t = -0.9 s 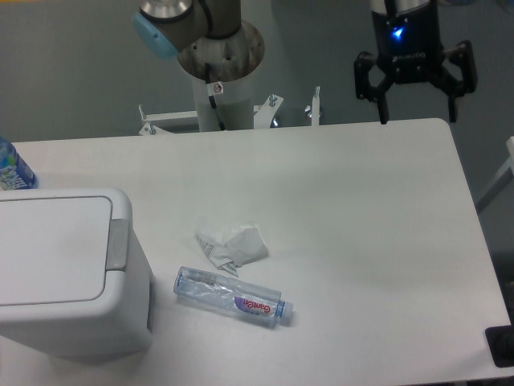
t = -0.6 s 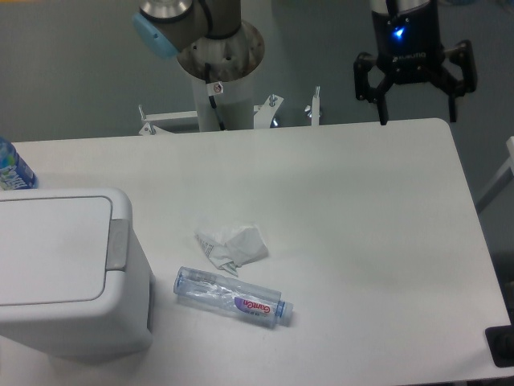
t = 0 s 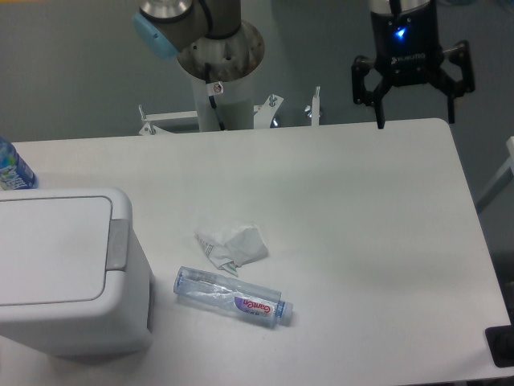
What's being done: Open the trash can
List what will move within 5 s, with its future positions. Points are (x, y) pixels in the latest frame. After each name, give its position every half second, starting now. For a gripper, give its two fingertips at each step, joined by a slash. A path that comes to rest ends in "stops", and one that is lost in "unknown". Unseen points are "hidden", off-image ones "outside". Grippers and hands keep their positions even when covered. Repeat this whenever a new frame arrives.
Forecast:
gripper: (452, 120)/(386, 125) (418, 134)/(354, 145) (334, 177)/(275, 187) (254, 220)/(195, 228) (208, 238)/(147, 245) (189, 241)/(127, 245) (189, 243)/(127, 247) (190, 245)/(129, 250) stops

